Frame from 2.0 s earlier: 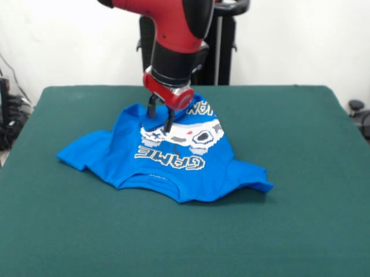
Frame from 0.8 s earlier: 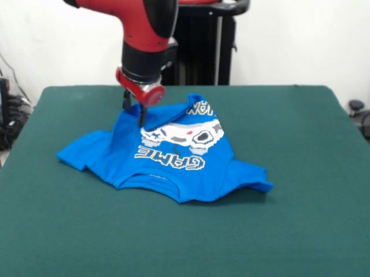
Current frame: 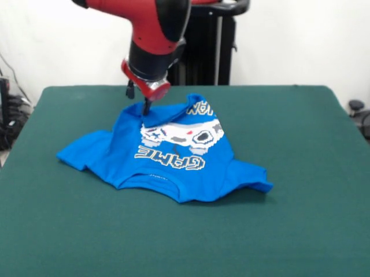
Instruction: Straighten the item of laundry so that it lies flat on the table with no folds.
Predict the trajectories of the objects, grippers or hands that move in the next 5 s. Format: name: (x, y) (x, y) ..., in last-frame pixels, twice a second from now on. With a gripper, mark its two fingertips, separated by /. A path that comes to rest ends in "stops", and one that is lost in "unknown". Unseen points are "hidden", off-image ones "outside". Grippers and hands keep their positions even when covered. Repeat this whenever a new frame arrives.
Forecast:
gripper: (140, 117)/(130, 105) (151, 113)/(140, 101) (163, 114)/(151, 102) (165, 115)/(154, 103) (167, 115)/(155, 103) (180, 117)/(168, 105) (181, 121)/(170, 109) stops

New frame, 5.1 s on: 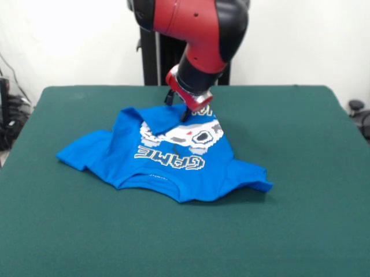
blue printed T-shirt: (168, 152) (168, 152) (168, 152) (167, 152) (166, 152) (164, 152) (164, 152) (161, 151) (153, 148) (147, 144) (147, 144)
gripper: (180, 121)/(169, 109) (180, 121)/(169, 109) (179, 121)/(169, 109) (179, 121)/(169, 109) (178, 121)/(168, 109) (171, 119)/(171, 119) (171, 119)/(171, 119) (169, 119)/(169, 119) (155, 116)/(155, 116) (144, 113)/(144, 113) (144, 114)/(144, 114)

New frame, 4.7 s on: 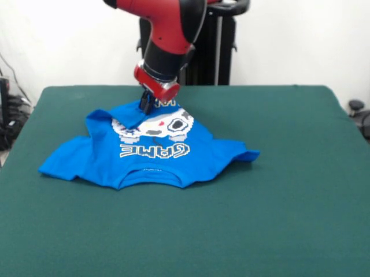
blue printed T-shirt: (147, 144) (146, 144) (145, 142) (142, 137) (141, 134) (142, 134) (141, 132) (140, 130) (139, 125) (138, 122) (137, 122)
gripper: (144, 114)/(144, 114) (144, 114)/(144, 114) (141, 112)/(141, 112) (130, 96)/(130, 96) (128, 90)/(128, 90) (129, 90)/(129, 90) (128, 87)/(128, 87) (123, 83)/(123, 83) (122, 81)/(122, 81) (130, 84)/(124, 79) (137, 85)/(127, 77)

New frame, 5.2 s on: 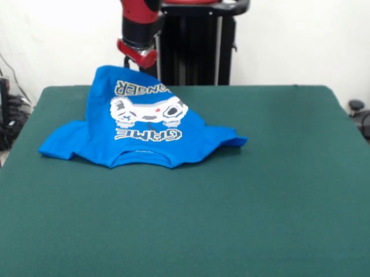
gripper: (138, 85)/(128, 77) (136, 84)/(126, 76) (134, 79)/(124, 71) (136, 76)/(125, 67) (137, 73)/(127, 63) (137, 65)/(126, 56) (136, 72)/(125, 62) (136, 80)/(126, 71) (140, 86)/(129, 76) (150, 99)/(138, 89) (150, 110)/(138, 100)

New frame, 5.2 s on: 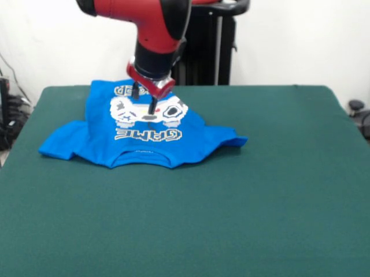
gripper: (149, 113)/(137, 103) (147, 118)/(135, 108) (145, 119)/(133, 108) stops

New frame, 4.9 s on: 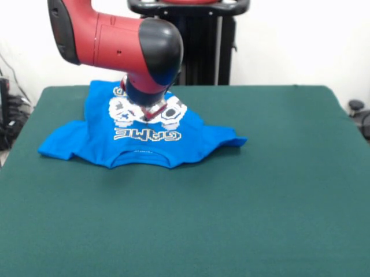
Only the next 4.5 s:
gripper: (143, 120)/(133, 107) (142, 121)/(131, 108) (129, 136)/(118, 121) (116, 146)/(105, 131) (113, 149)/(102, 134) (115, 158)/(104, 143) stops

